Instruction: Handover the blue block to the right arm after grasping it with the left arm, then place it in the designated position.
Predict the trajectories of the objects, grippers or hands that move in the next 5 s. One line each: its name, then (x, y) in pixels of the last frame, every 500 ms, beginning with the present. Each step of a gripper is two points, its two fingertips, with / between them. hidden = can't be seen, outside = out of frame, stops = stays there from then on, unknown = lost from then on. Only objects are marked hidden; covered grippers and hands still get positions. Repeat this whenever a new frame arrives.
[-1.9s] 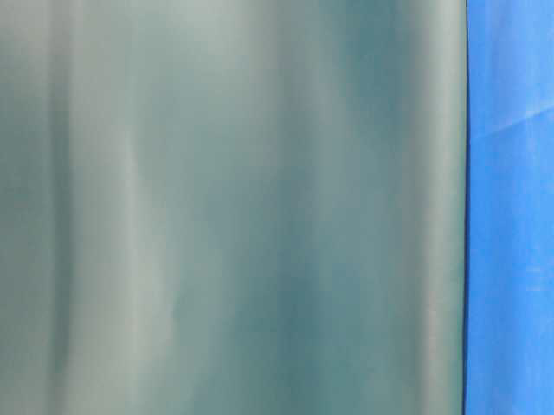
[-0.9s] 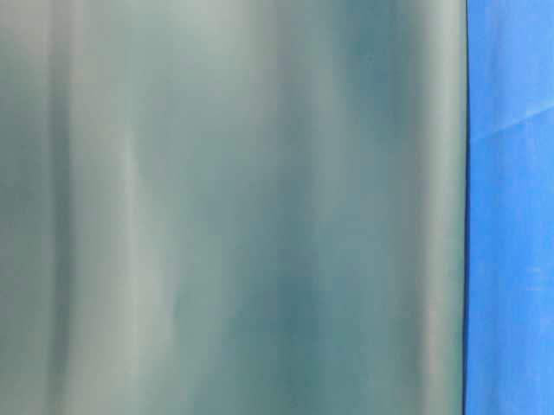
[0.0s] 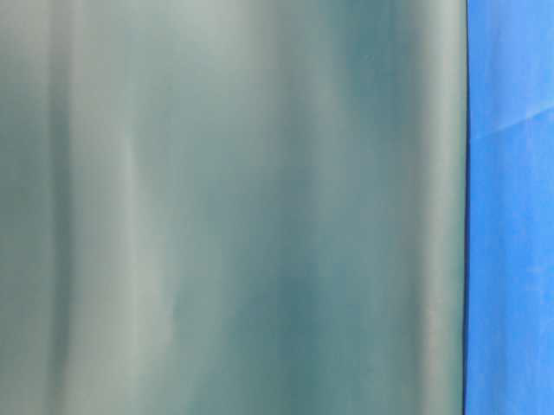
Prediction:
left gripper: outside (170, 341)/(205, 311) (190, 144)/(217, 152) (201, 47)/(225, 74) (269, 51)/(282, 79) (388, 87)/(385, 97) (416, 102)/(409, 105) (418, 107)/(411, 109) (418, 107)/(411, 109) (439, 100)/(431, 103) (509, 78)/(495, 85)

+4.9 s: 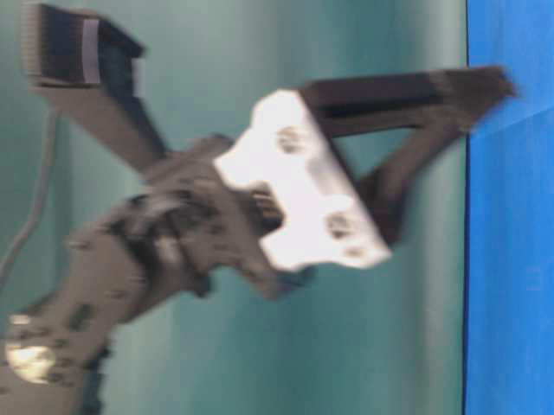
blue block: hidden hidden hidden hidden hidden hidden (354, 150) (305, 154) (304, 153) (292, 156) (276, 161)
left gripper: (509, 78)/(495, 85) outside outside outside outside outside (401, 145)/(394, 154) (350, 148)/(347, 158) (349, 146)/(347, 157) (336, 148)/(334, 160) (318, 152)/(318, 164)

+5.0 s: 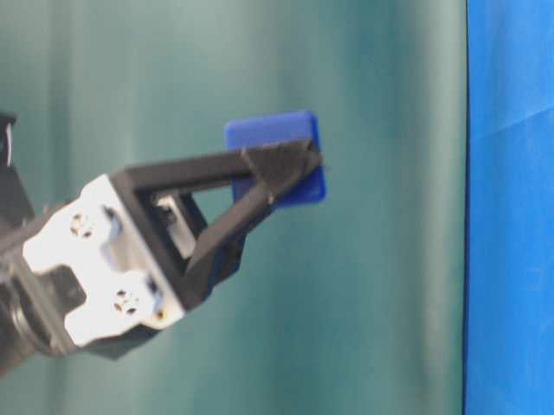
blue block: (275, 161) (211, 227) (189, 297) (188, 304) (187, 304) (184, 303) stops
left gripper: (318, 152)/(318, 164) (236, 203)/(251, 205) (207, 276)/(224, 263) (204, 283)/(222, 270) (203, 281)/(221, 269) (199, 279)/(219, 268) stops

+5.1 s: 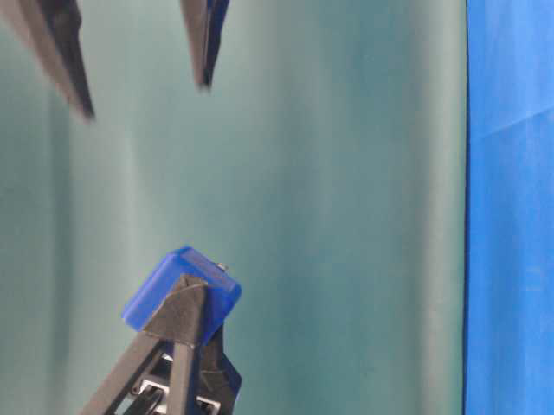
blue block: (182, 302) (182, 302) (177, 302) (182, 301) (183, 301) (183, 299) (167, 225) (147, 133) (154, 103) (161, 93) (162, 88)
left gripper: (196, 278)/(217, 267) (196, 278)/(217, 267) (192, 279)/(215, 268) (197, 278)/(218, 267) (198, 278)/(219, 267) (176, 281)/(206, 266) (164, 285)/(198, 268) (156, 289)/(192, 270) stops
right gripper: (204, 87)/(89, 118) (211, 235)/(92, 265) (237, 314)/(119, 350) (241, 311)/(130, 343) (242, 310)/(132, 342) (242, 308)/(132, 337) (225, 234)/(122, 265) (204, 142)/(110, 177) (180, 112)/(126, 146) (158, 106)/(152, 128) (150, 105)/(162, 120)

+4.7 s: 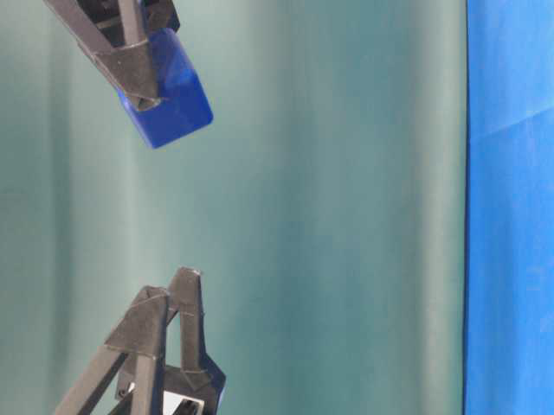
blue block: (162, 88) (163, 88) (163, 88) (181, 79) (248, 38) (250, 36) (292, 44) (450, 80) hidden hidden hidden
right gripper: (150, 105)/(161, 120) (151, 105)/(162, 120) (151, 105)/(162, 120) (171, 95)/(177, 112) (253, 50)/(232, 71) (256, 48)/(234, 70) (303, 53)/(277, 79) (480, 90)/(437, 125) outside outside outside

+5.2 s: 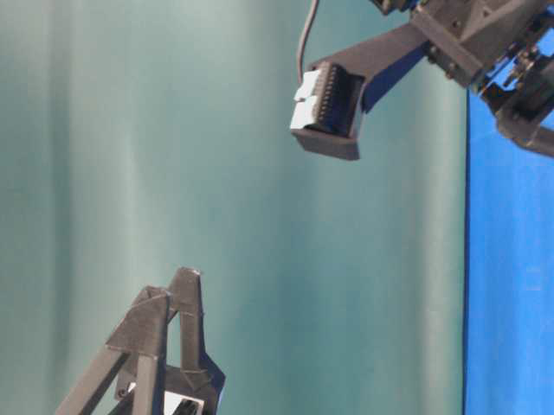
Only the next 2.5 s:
right gripper: outside (552, 156)/(552, 185) (393, 124)/(377, 152) (203, 52)/(220, 88) (145, 59)/(168, 97) (152, 34)/(177, 80)

